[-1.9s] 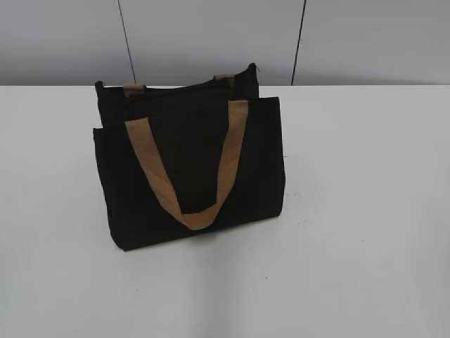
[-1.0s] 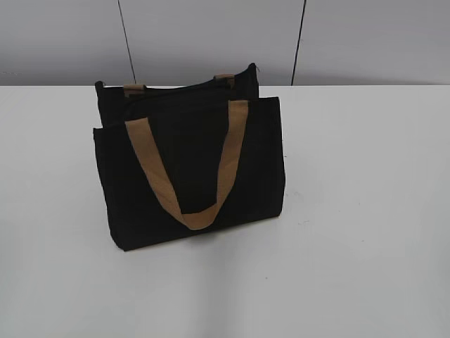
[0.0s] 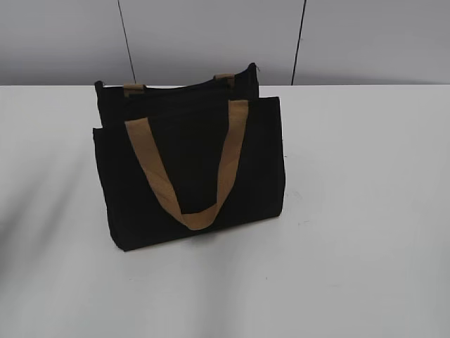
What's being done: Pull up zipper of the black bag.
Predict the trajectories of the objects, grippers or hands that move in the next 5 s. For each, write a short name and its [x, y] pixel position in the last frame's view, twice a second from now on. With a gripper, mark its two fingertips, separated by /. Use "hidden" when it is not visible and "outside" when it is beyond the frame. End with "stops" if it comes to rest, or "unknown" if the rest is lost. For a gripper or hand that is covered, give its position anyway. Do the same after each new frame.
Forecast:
metal zipper pull with ring: hidden hidden hidden hidden hidden [78, 99] [92, 98] [102, 98] [102, 97] [101, 95] [99, 91]
robot's left gripper: outside [47, 152]/[76, 158] [92, 174]/[114, 183] [109, 169]/[129, 178] [120, 178]/[121, 179] [69, 119]/[71, 119] [53, 79]/[54, 80] [52, 69]/[54, 70] [51, 68]/[53, 68] [51, 65]/[53, 65] [50, 51]/[51, 52]
robot's right gripper: outside outside outside outside outside outside outside outside [293, 173]/[306, 153] [149, 115]/[161, 96] [106, 114]/[121, 100]

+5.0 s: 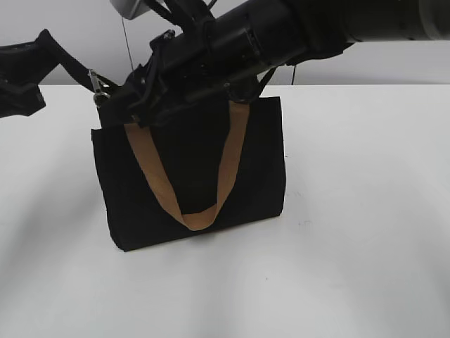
metal zipper pull with ring: [99, 90] [98, 91] [97, 93] [99, 96] [102, 100] [110, 106] [143, 100] [195, 86] [226, 85] [238, 92] [234, 92]
robot's left gripper: [50, 51]/[52, 51] [51, 51]/[53, 51] [51, 51]/[53, 51] [52, 94]/[54, 94] [47, 130]/[49, 131] [44, 141]/[46, 141] [41, 150]/[42, 150] [40, 152]/[42, 152] [40, 152]/[41, 153] [23, 175]/[40, 175] outside/[11, 173]
robot's right gripper: [105, 113]/[119, 100] [101, 109]/[113, 100] [104, 96]/[104, 96] [101, 106]/[101, 106] [116, 94]/[116, 94] [126, 90]/[126, 90] [156, 95]/[156, 95] [211, 76]/[211, 76] [262, 74]/[262, 74] [259, 85]/[271, 84] [268, 99]/[285, 93]

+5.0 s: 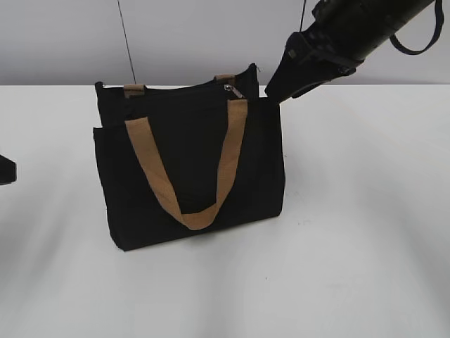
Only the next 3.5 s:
robot's left gripper: outside/[16, 173] outside outside outside stops
robot's right gripper: [267, 98]/[284, 93] [313, 120]/[332, 111] [439, 188]/outside outside stops

